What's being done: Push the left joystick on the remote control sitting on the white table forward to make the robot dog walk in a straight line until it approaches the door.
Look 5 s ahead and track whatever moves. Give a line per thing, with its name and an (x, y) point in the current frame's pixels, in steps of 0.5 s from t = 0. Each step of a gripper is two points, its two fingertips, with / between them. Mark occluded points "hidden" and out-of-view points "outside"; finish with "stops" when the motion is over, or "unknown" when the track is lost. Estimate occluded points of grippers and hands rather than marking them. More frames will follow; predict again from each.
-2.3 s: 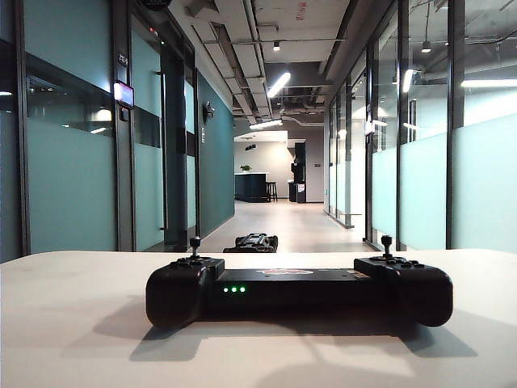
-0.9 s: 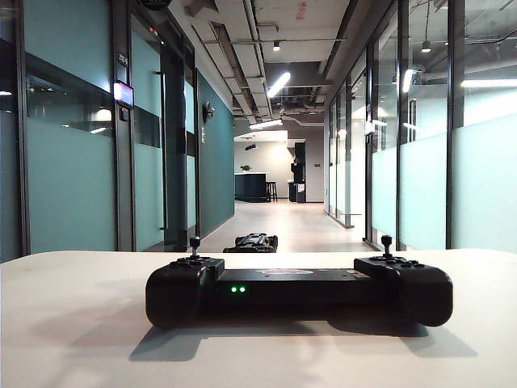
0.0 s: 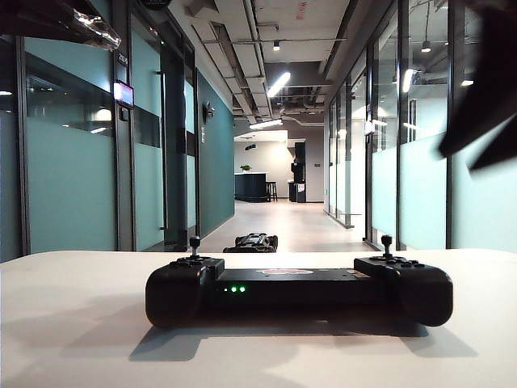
black remote control: (299, 289) (299, 289) (299, 289) (299, 289) (299, 289) (295, 292) (308, 286) (321, 280) stops
robot's left gripper: (117, 43)/(117, 43) (117, 43)/(117, 43) (117, 42)/(117, 42) (117, 42)/(117, 42) (117, 42)/(117, 42) (115, 47)/(115, 47) (127, 64)/(127, 64) (161, 140)/(161, 140) (218, 214)/(218, 214) (230, 232)/(230, 232) (237, 245)/(237, 245)
robot's right gripper: (447, 152)/(479, 165) (379, 193)/(464, 226) (367, 252)/(454, 269) (370, 277)/(457, 288) (358, 296)/(444, 306) (380, 296)/(431, 301) (387, 291)/(430, 295) (404, 284)/(450, 290) stops

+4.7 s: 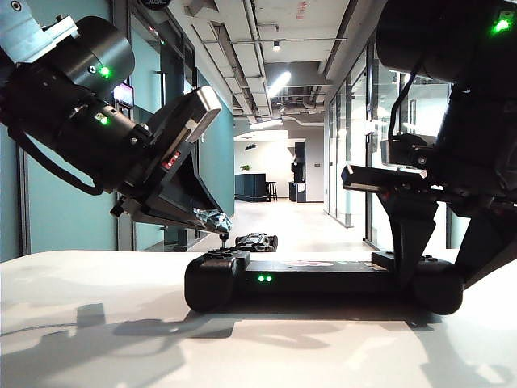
black robot dog: (254, 244) (254, 244) (254, 244) (254, 244) (257, 243) (260, 242) (262, 239) (271, 232) (278, 226) (284, 221) (284, 218)
robot's left gripper: (235, 234)/(235, 234) (238, 246)/(238, 246) (237, 252)/(237, 252) (241, 253)/(241, 253) (241, 251)/(241, 251) (240, 250)/(240, 250) (242, 252)/(242, 252) (242, 252)/(242, 252) (242, 252)/(242, 252) (242, 246)/(242, 246) (222, 179)/(222, 179)

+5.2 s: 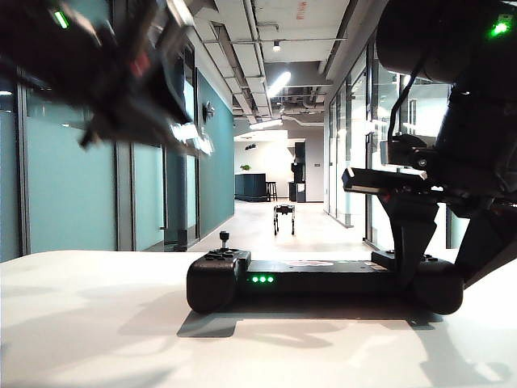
robot's left gripper: (213, 152)/(213, 152) (140, 41)/(140, 41) (126, 23)/(126, 23) outside outside outside (77, 10)/(77, 10) outside outside outside outside
robot's right gripper: (405, 286)/(451, 291) (405, 287)/(451, 291) (383, 274)/(459, 284) (426, 188)/(431, 188) (443, 126)/(443, 126) (445, 85)/(445, 85) stops

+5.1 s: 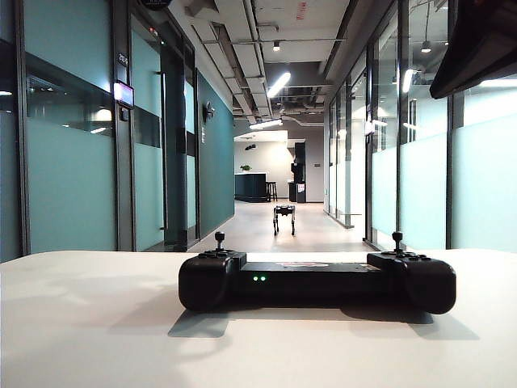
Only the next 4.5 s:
robot's right gripper: (445, 86)/(445, 86) (445, 86)/(445, 86) (445, 86)/(445, 86) (476, 26)/(477, 26) outside outside outside outside outside outside

